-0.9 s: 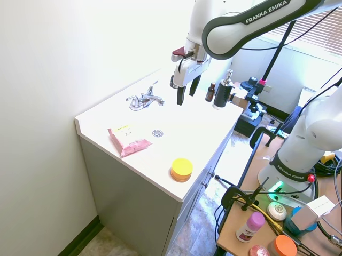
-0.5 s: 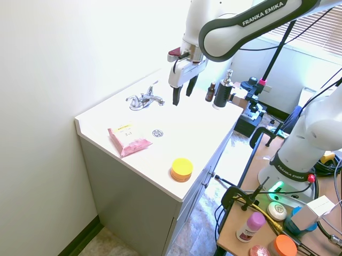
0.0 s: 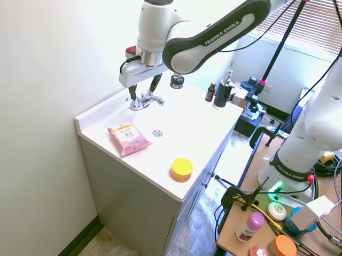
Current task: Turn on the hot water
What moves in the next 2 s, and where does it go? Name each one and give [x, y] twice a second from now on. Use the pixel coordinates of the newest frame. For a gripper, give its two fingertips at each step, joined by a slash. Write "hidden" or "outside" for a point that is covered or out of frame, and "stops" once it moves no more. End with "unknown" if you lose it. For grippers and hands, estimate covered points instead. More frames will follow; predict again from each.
white robot gripper with black fingers: [134, 100]/[152, 91] [124, 96]/[142, 87] [129, 98]/[146, 88] [135, 100]/[151, 90] [139, 101]/[155, 91]

